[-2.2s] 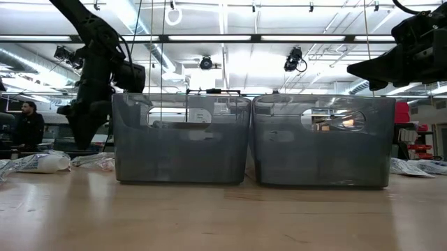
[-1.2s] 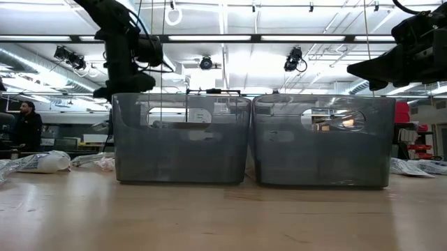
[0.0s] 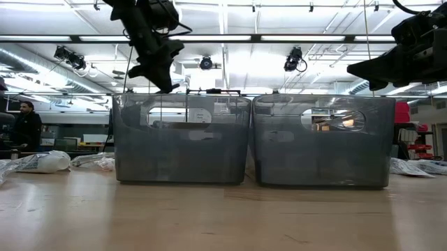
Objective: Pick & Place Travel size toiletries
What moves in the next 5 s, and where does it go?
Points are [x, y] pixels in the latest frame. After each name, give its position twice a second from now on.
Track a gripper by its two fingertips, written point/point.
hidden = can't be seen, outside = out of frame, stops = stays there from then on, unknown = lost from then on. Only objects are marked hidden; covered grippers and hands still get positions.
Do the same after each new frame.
small dark toiletry in clear wrapper: [166, 91] [186, 85] [193, 85] [192, 110] [191, 117] hidden hidden hidden hidden hidden hidden
robot's left gripper: [168, 92]/[170, 91] [193, 83]/[196, 81] [197, 83]/[199, 81] [200, 113]/[203, 112] [203, 113]/[206, 111] [202, 113]/[207, 110] [200, 115]/[209, 108] [201, 105]/[208, 99] [202, 92]/[203, 91] [200, 89]/[200, 89] [184, 81]/[184, 80]

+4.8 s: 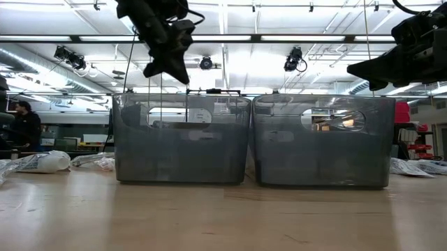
robot's left gripper: [187, 83]/[187, 83] [180, 84]/[180, 84] [146, 98]/[146, 98] [129, 114]/[129, 113] [128, 117]/[126, 114] [123, 120]/[120, 115] [108, 133]/[103, 130] [116, 145]/[112, 145] [119, 147]/[114, 147] [119, 157]/[114, 159] [114, 159]/[109, 160]

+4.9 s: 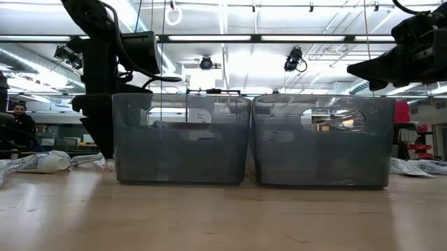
long clear toiletry pack: [93, 160] [92, 158] [90, 156] [89, 155] [89, 153] [89, 153] [91, 142] [101, 124] [130, 95] [138, 91] [158, 81]
robot's left gripper: [114, 159]/[109, 160] [113, 159]/[110, 159] [113, 159]/[111, 159] [114, 156]/[112, 156] [111, 152]/[110, 152] [111, 150]/[111, 150] [113, 131]/[113, 131] [124, 115]/[124, 115] [147, 84]/[147, 84] [156, 80]/[156, 80] [175, 63]/[174, 63]

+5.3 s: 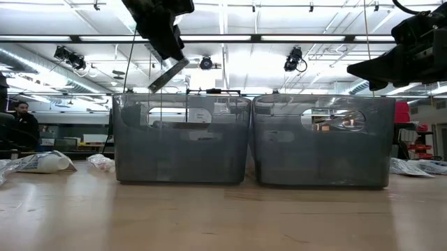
long clear toiletry pack: [168, 75] [190, 75] [193, 86] [190, 96] [187, 105] [184, 114] [186, 132] [193, 165] stops
robot's left gripper: [181, 59]/[181, 59] [205, 59]/[205, 58] [207, 73]/[207, 73] [207, 91]/[207, 91] [206, 91]/[206, 91] [205, 96]/[205, 95] [205, 97]/[204, 93] [206, 99]/[203, 91] [206, 90]/[205, 87] [204, 74]/[204, 74] [186, 61]/[186, 60]

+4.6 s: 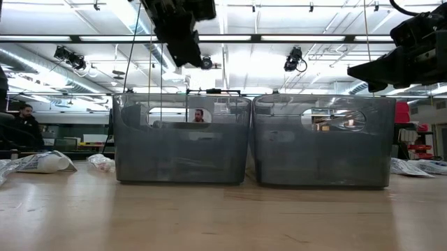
robot's left gripper: [200, 65]/[200, 64] [183, 61]/[183, 60] [158, 77]/[158, 77] [124, 90]/[123, 90] [118, 101]/[115, 100] [104, 118]/[101, 117] [106, 137]/[93, 137] [109, 141]/[92, 142] [108, 148]/[90, 150] [114, 147]/[97, 149] [115, 146]/[97, 149]

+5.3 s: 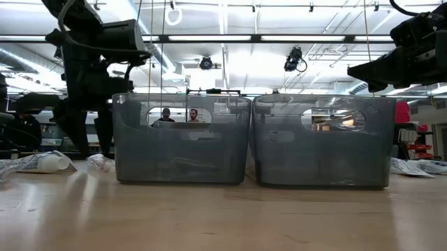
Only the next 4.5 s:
red and white bagged toiletry: [101, 163] [101, 163] [101, 163] [100, 163] [99, 163] [99, 158] [98, 148] [96, 132] [115, 108] [137, 83]
robot's left gripper: [106, 155]/[87, 158] [108, 157]/[88, 161] [103, 162]/[85, 166] [98, 163]/[91, 165] [96, 163]/[93, 164] [96, 158]/[93, 158] [93, 154]/[89, 155] [93, 131]/[90, 131] [107, 113]/[103, 113] [133, 86]/[130, 86]

